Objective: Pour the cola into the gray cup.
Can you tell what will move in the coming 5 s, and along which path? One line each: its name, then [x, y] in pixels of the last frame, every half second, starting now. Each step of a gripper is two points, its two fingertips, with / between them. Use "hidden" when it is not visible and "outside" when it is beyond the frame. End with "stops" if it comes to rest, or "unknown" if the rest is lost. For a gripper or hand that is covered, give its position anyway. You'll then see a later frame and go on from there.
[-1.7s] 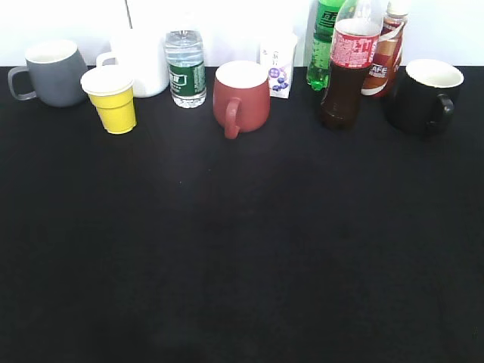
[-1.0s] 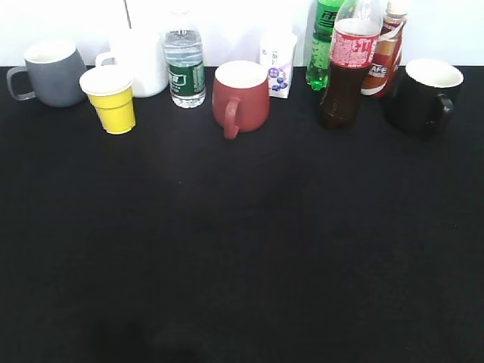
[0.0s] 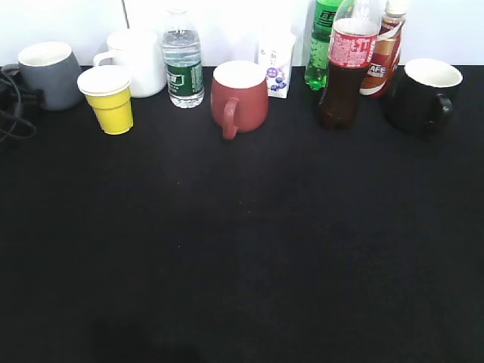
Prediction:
gray mug: [47, 76] [52, 98] [57, 120] [62, 143] [83, 159] [104, 175] [114, 183] stops
cola bottle with red label: [350, 61] [350, 61] [350, 61] [350, 61] [304, 57] [257, 53] [226, 56] [209, 65] [206, 70] stops
robot's left gripper: [17, 78]/[20, 78] outside [1, 110]/[6, 111] [19, 127]/[23, 128] [20, 126]/[24, 127] [49, 134]/[53, 135] [81, 149]/[84, 151] [85, 150]/[89, 152] [85, 143]/[89, 146] stops
robot's right gripper: outside outside outside [350, 82]/[390, 78] [321, 76]/[349, 72] [295, 49]/[318, 37] [232, 86]/[243, 55] [238, 58]/[243, 25] [239, 51]/[241, 19] stops

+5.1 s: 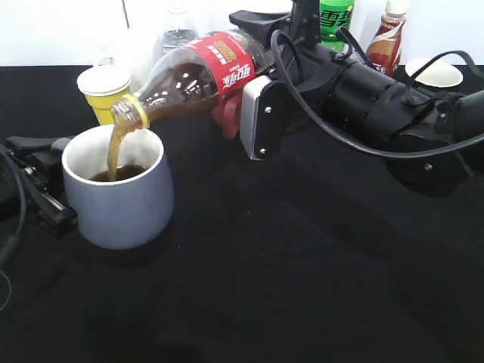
gray mug: [116, 186] [116, 184] [89, 166] [10, 100] [35, 83] [46, 86] stops
cola bottle with red label: [206, 73] [228, 48] [275, 32] [376, 43] [375, 42] [378, 40] [346, 54] [331, 61] stops
robot's left gripper: [85, 146]/[89, 149] [85, 147]/[89, 149] [68, 137]/[72, 139] outside [4, 89]/[8, 89] outside/[0, 104] outside outside outside outside outside
robot's right gripper: [240, 49]/[242, 17] [236, 52]/[241, 19] [230, 45]/[255, 31] [343, 59]/[367, 57] [342, 58]/[367, 56] [360, 53]/[387, 51] [312, 74]/[334, 72] [316, 90]/[355, 85] [459, 197]/outside outside outside

